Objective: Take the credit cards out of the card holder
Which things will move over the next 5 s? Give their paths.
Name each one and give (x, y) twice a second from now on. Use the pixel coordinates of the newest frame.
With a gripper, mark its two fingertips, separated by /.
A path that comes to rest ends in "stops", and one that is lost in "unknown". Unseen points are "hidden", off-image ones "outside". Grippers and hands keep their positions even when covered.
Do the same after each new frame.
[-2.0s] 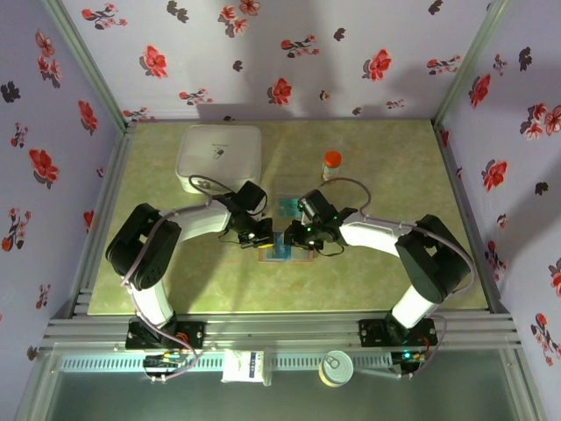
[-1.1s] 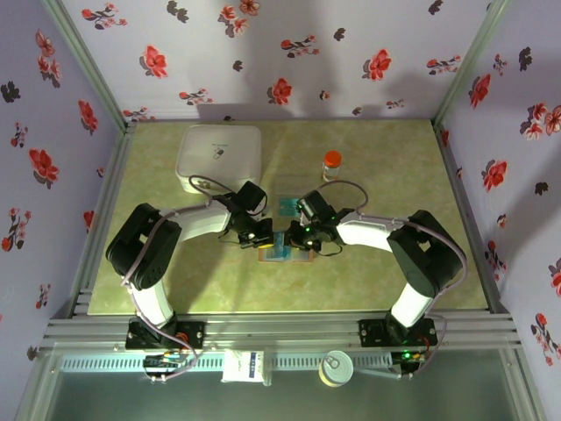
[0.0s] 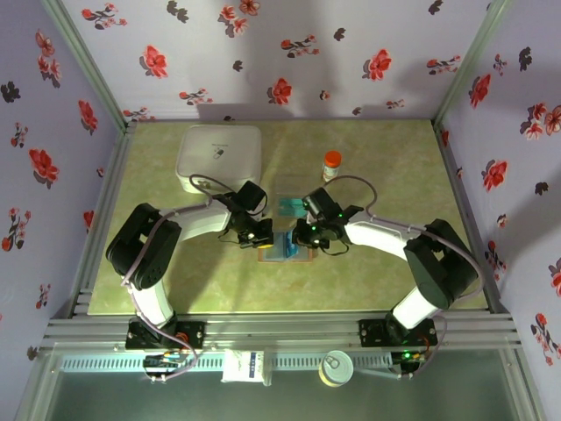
blue credit card: (292, 243) (295, 236) (296, 229) (296, 214) (292, 193) (291, 189) (293, 192) stops
robot's left gripper: (271, 243)/(271, 243) (271, 243)/(271, 243) (268, 236)/(270, 236) (252, 229)/(253, 229) (244, 228)/(245, 228) (243, 230)/(244, 230) (243, 232)/(244, 231) (243, 232)/(244, 232) (244, 233)/(245, 232) (247, 231)/(249, 231) (256, 234)/(257, 233)
robot's right gripper: (293, 240)/(295, 241) (296, 238)/(297, 238) (296, 227)/(297, 226) (297, 215)/(297, 215) (291, 185)/(291, 184) (293, 187)/(293, 187) (296, 188)/(297, 184) (293, 181)/(293, 180) (294, 183)/(294, 183) (292, 177)/(294, 175) (287, 207)/(289, 207)

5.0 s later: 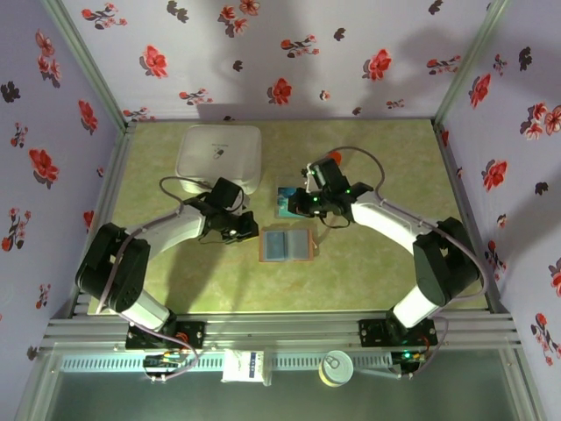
robot's left gripper: (256, 233)/(257, 233) (263, 244)/(263, 244) (262, 246)/(262, 246) (262, 246)/(262, 246) (261, 246)/(261, 246) (258, 246)/(258, 246) (260, 240)/(261, 239) (267, 239)/(273, 237) (271, 242)/(277, 239) (274, 241)/(278, 240) (293, 232)/(300, 230)
robot's right gripper: (287, 206)/(289, 207) (275, 232)/(280, 233) (273, 239)/(278, 241) (274, 244)/(279, 245) (277, 244)/(282, 245) (280, 244)/(284, 246) (281, 244)/(285, 246) (281, 244)/(285, 245) (281, 244)/(284, 245) (282, 238)/(286, 239) (311, 220)/(316, 222)

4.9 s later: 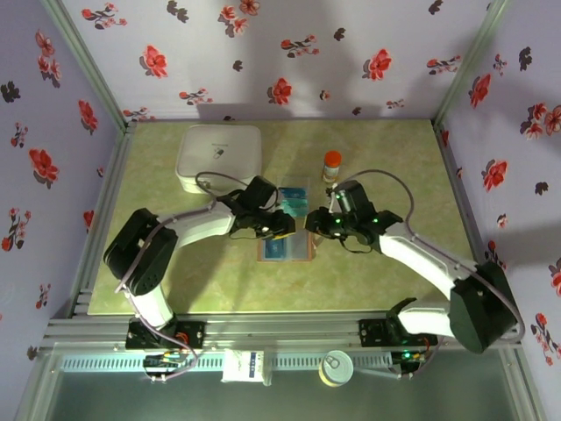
robot's left gripper: (288, 232)/(294, 230) (298, 241)/(310, 238) (284, 228)/(295, 225) (261, 239)/(265, 237) (267, 240)/(267, 240) (267, 241)/(267, 241) (264, 241)/(264, 241) (264, 241)/(264, 241) (264, 237)/(264, 237) stops
robot's right gripper: (305, 223)/(310, 224) (321, 222)/(326, 224) (308, 224)/(313, 226) (284, 234)/(289, 236) (275, 239)/(280, 241) (276, 242)/(281, 243) (277, 242)/(282, 243) (279, 242)/(285, 243) (280, 238)/(285, 239) stops

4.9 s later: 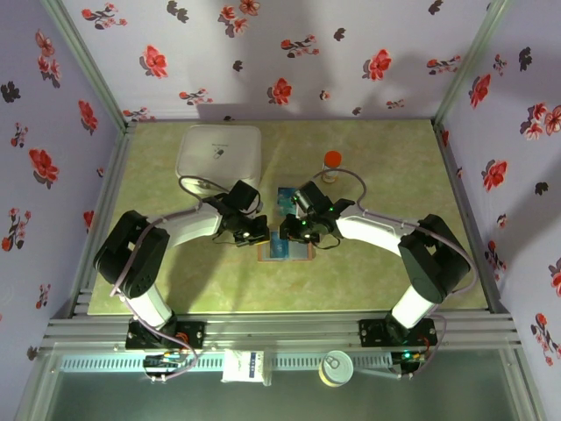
blue credit card: (279, 245) (279, 245) (280, 246) (280, 246) (280, 246) (280, 246) (280, 246) (285, 245) (294, 243) (302, 237) (309, 219)
robot's left gripper: (267, 238)/(267, 238) (270, 238)/(270, 238) (268, 240)/(268, 240) (268, 240)/(268, 240) (268, 241)/(268, 241) (268, 242)/(268, 242) (269, 242)/(269, 242) (269, 242)/(269, 242) (269, 242)/(269, 242) (268, 233)/(268, 233) (255, 226)/(256, 225)
robot's right gripper: (281, 235)/(286, 236) (283, 234)/(288, 235) (283, 240)/(288, 242) (283, 242)/(288, 243) (283, 242)/(288, 243) (283, 243)/(288, 245) (282, 243)/(285, 244) (286, 241)/(288, 241) (296, 240)/(298, 240) (306, 233)/(307, 233) (312, 215)/(312, 215)

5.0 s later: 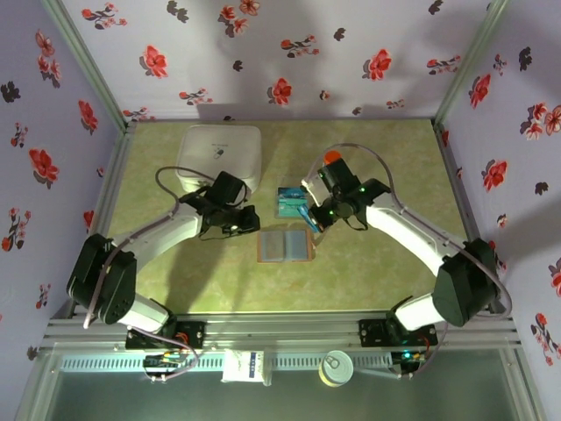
blue credit card: (309, 219) (304, 204) (299, 191) (296, 191) stops
robot's left gripper: (255, 226)/(257, 225) (243, 235)/(246, 234) (234, 236)/(236, 235) (232, 236)/(235, 235) (234, 237)/(237, 236) (252, 233)/(254, 232) (261, 235)/(262, 235) (265, 245)/(265, 245) (261, 247)/(261, 247) stops
robot's right gripper: (312, 216)/(312, 215) (309, 206)/(309, 205) (299, 185)/(299, 185) (292, 183)/(292, 182) (294, 187)/(295, 183) (298, 190)/(302, 185) (295, 208)/(300, 207) (293, 230)/(297, 231) (280, 238)/(286, 239) (271, 237)/(275, 239) (276, 243)/(281, 244)

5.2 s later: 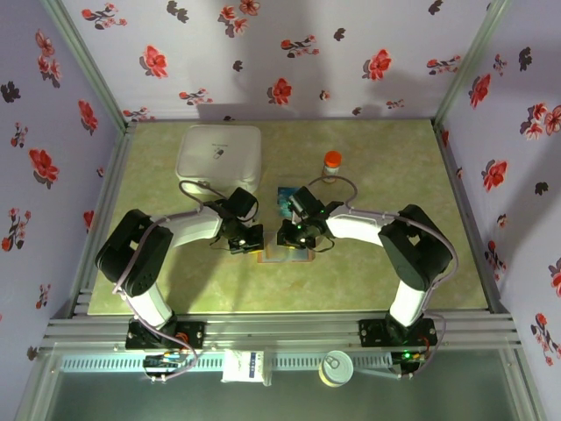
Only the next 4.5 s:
robot's left gripper: (260, 247)/(260, 247) (259, 246)/(259, 246) (261, 236)/(266, 235) (266, 240)/(275, 236) (272, 241)/(276, 239) (283, 233)/(290, 230) (294, 240)/(306, 236) (271, 226)/(278, 224) (264, 244)/(265, 243) (265, 245)/(265, 245)
robot's right gripper: (278, 243)/(284, 244) (280, 244)/(284, 244) (283, 245)/(285, 245) (283, 245)/(285, 245) (282, 244)/(285, 244) (298, 223)/(304, 225) (317, 226)/(324, 228) (300, 233)/(306, 235) (282, 235)/(287, 236) (284, 242)/(288, 242)

